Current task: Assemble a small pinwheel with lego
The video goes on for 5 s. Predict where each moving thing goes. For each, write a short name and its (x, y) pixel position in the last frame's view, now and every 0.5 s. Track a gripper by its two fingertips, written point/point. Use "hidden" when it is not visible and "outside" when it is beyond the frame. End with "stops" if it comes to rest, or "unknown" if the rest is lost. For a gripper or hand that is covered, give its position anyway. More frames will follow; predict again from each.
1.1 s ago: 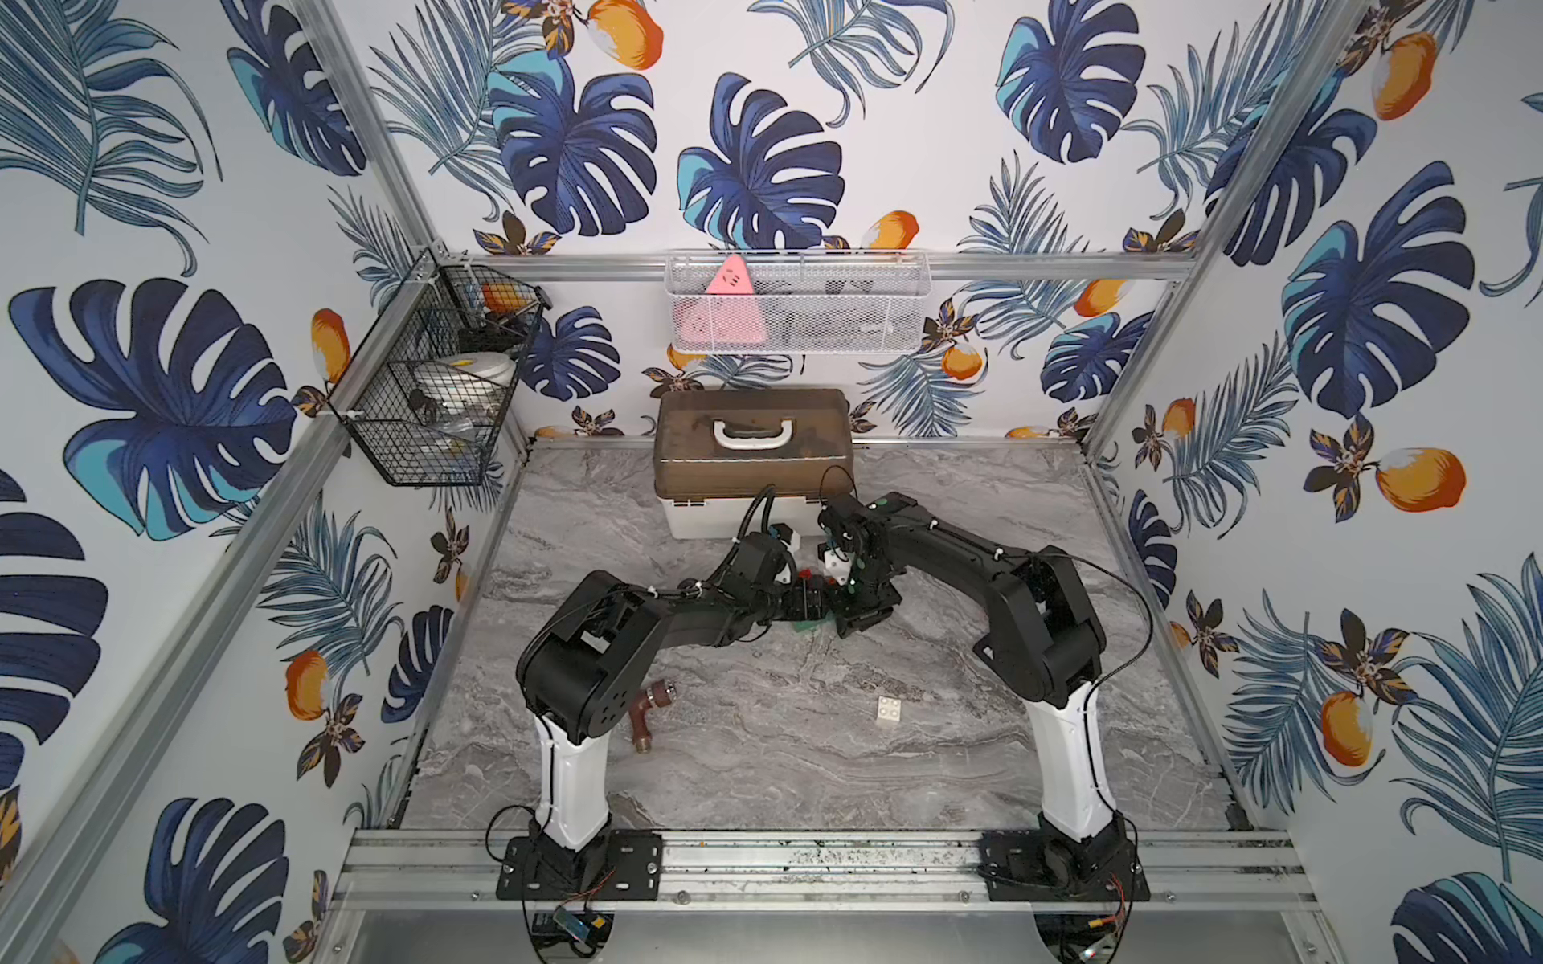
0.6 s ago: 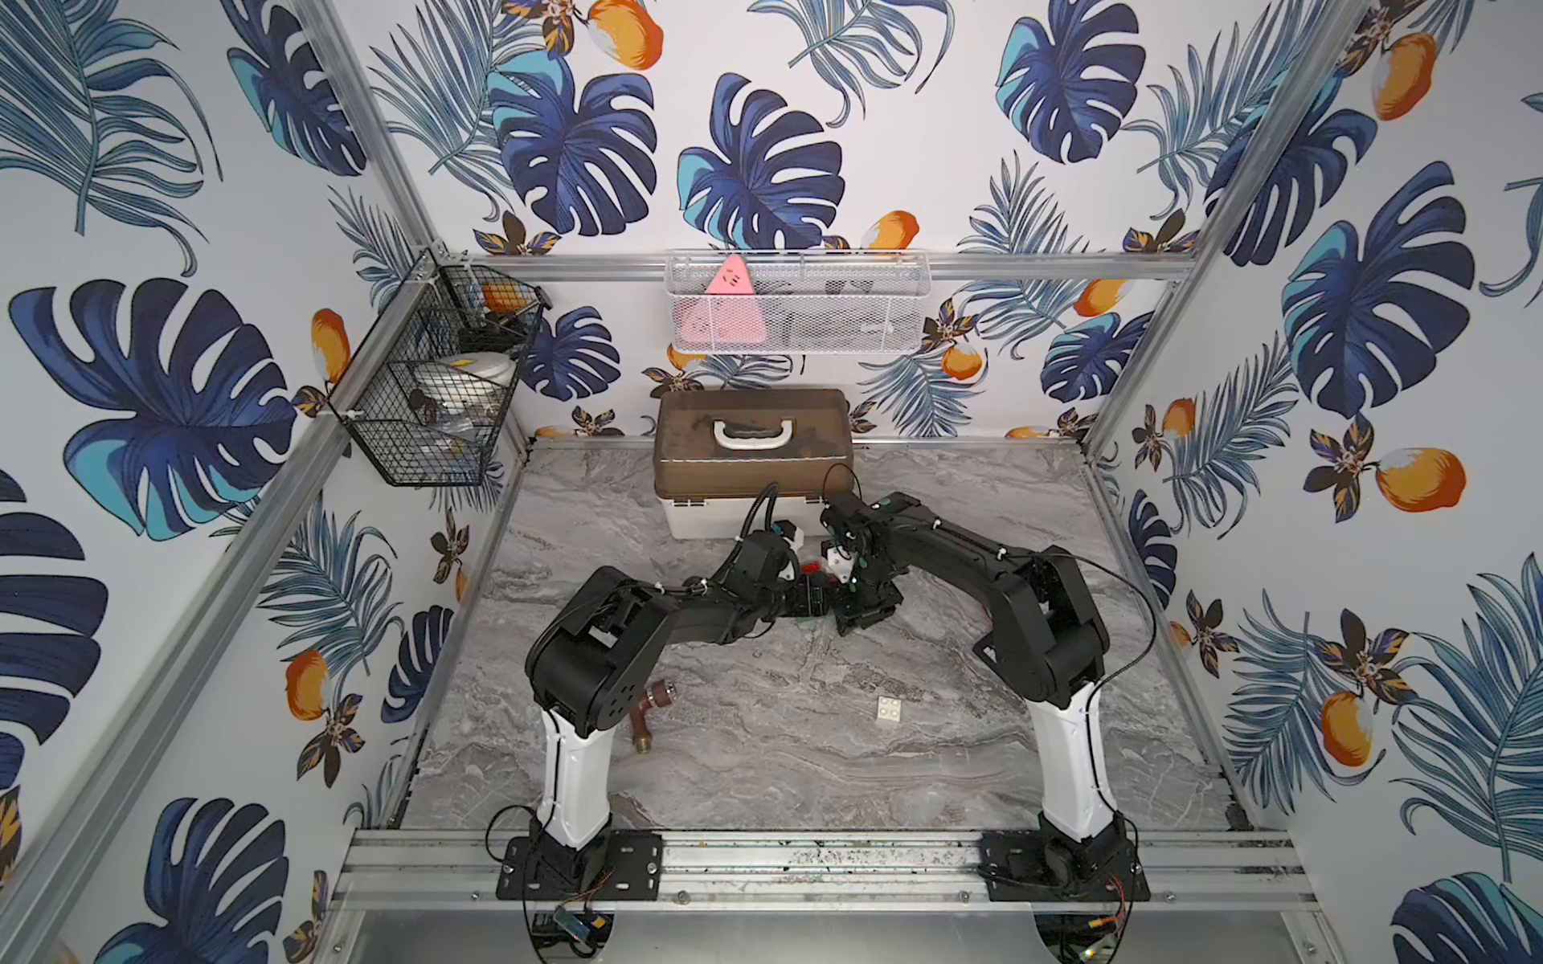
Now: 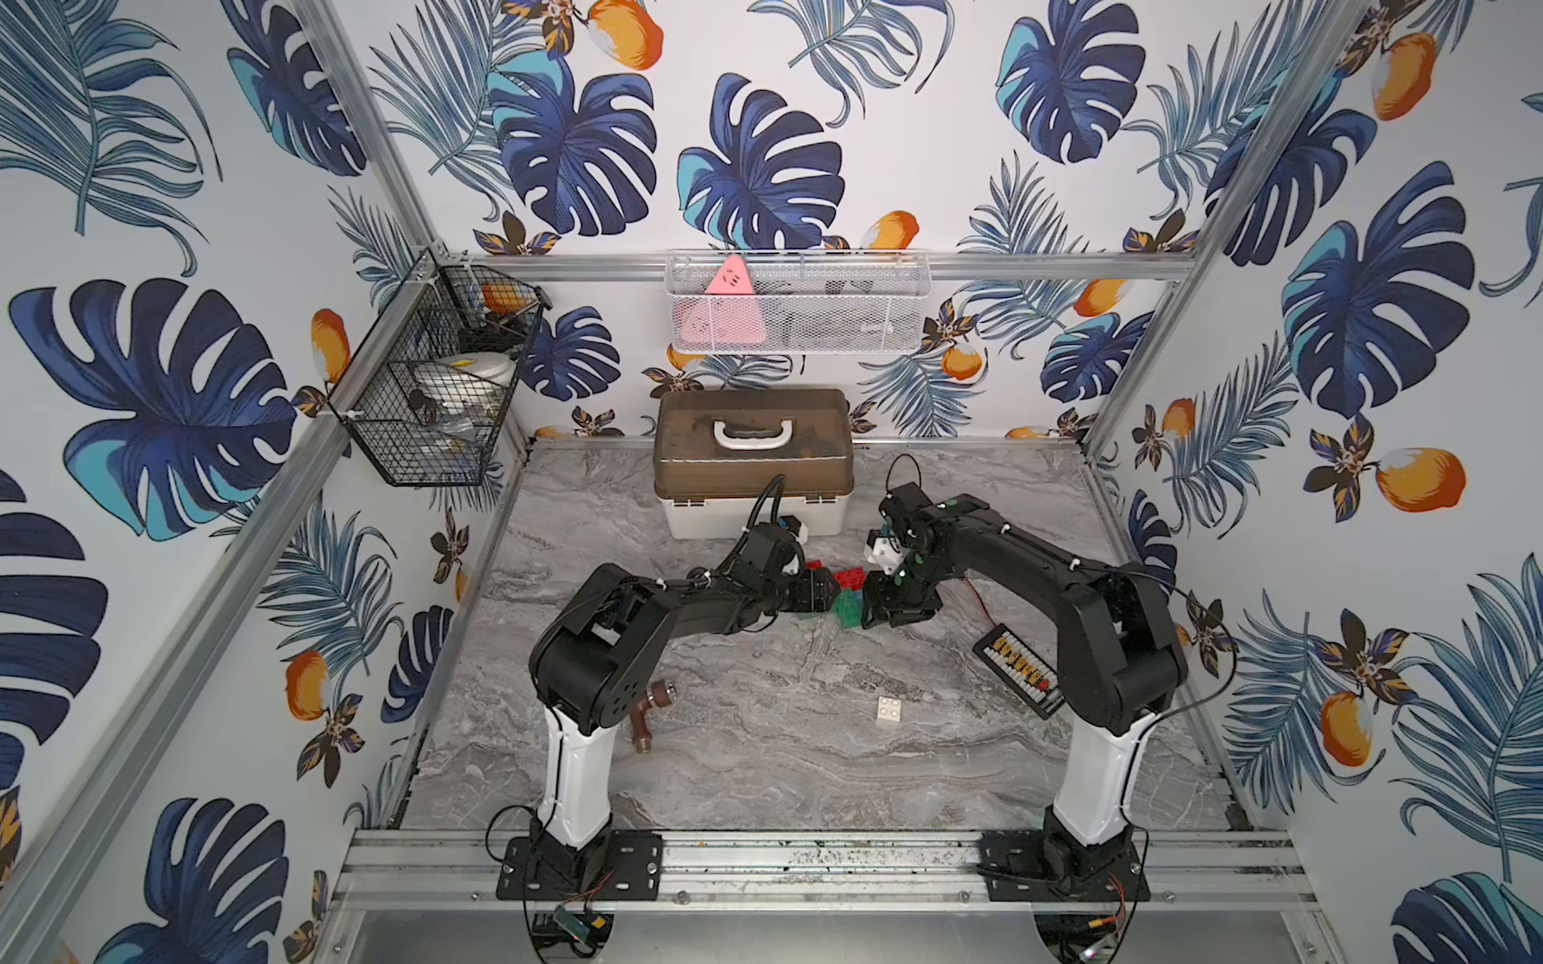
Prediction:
small white lego brick: (890, 709) (890, 709) (890, 709) (885, 711) (881, 713) (880, 713) (878, 700) (857, 599) (832, 588) stops
robot's left gripper: (798, 594)/(835, 594) (788, 585)/(837, 584) (808, 577)/(855, 575) (797, 580)/(847, 579) (770, 584)/(822, 585) (759, 600)/(812, 601) (748, 606)/(801, 603) stops
robot's right gripper: (864, 625)/(891, 624) (886, 666)/(915, 669) (884, 714)/(916, 721) (871, 704)/(897, 708) (864, 710)/(890, 710) (867, 713)/(889, 712) (868, 703)/(888, 702) (846, 588)/(866, 590) (821, 584)/(840, 586) (820, 591)/(838, 593) (820, 603)/(838, 603)

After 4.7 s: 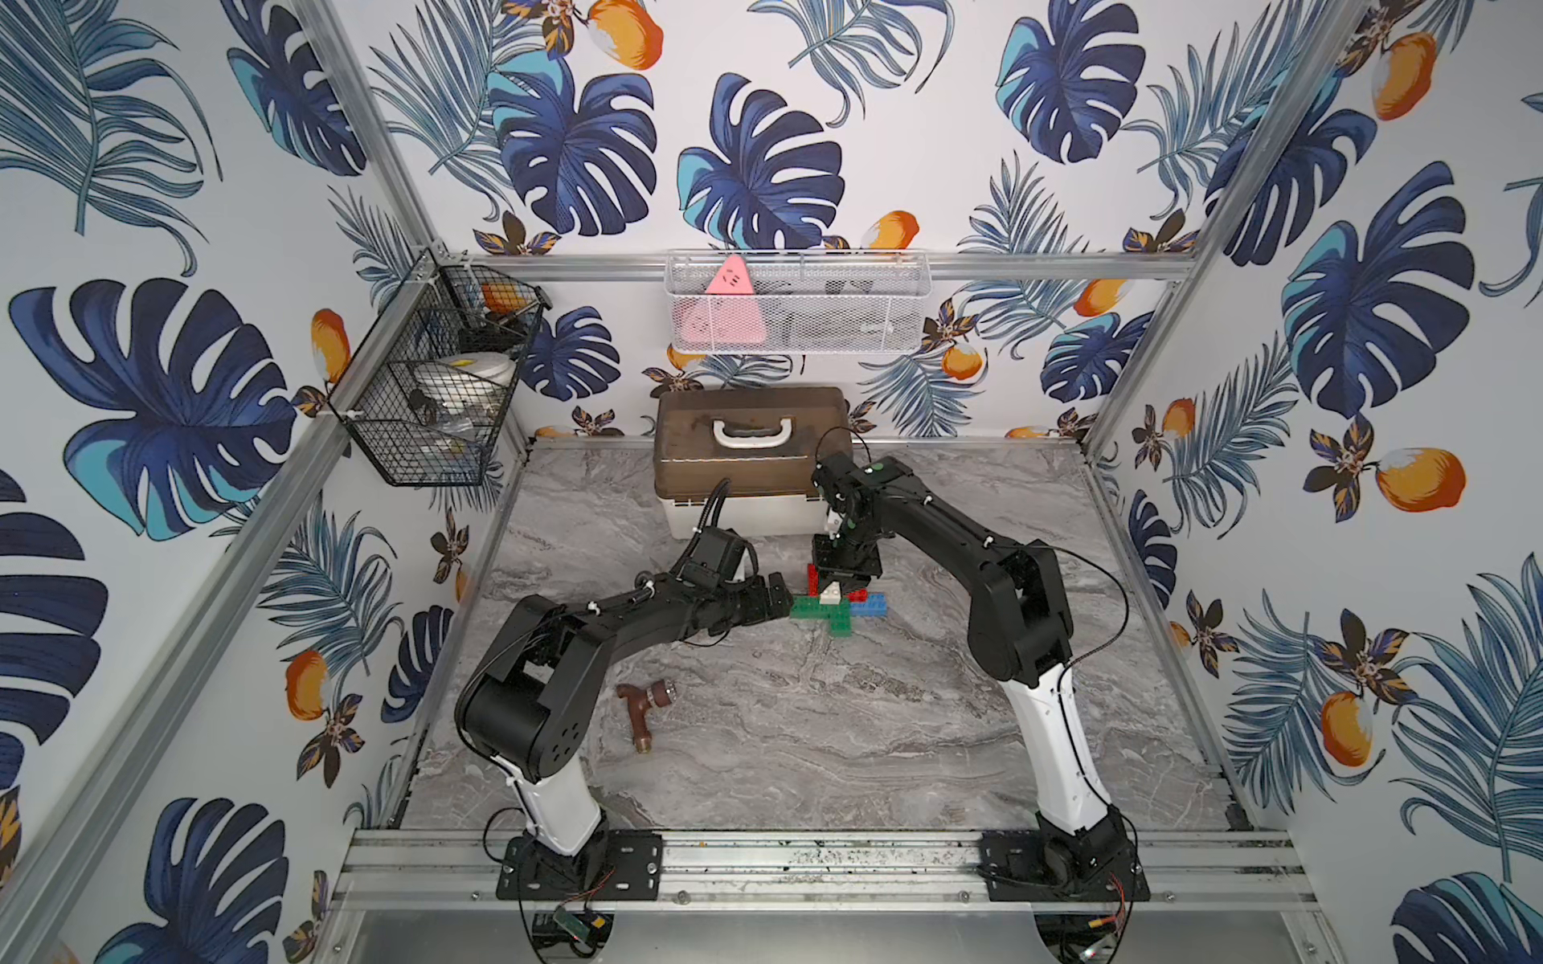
robot's left gripper: (742, 613)/(791, 599) (743, 612)/(792, 597) (766, 642)/(810, 634) (766, 614)/(802, 611) (783, 580)/(826, 578) (679, 540)/(738, 551) (606, 569)/(663, 572) (617, 581)/(673, 583) stops
robot's right gripper: (819, 593)/(837, 595) (819, 605)/(839, 605) (811, 599)/(843, 604) (861, 596)/(892, 607) (900, 591)/(937, 611) (967, 587)/(1021, 591) (959, 586)/(1009, 586) (955, 576)/(1008, 575) (966, 556)/(1022, 551) (951, 580)/(1004, 579) (954, 578)/(1008, 578)

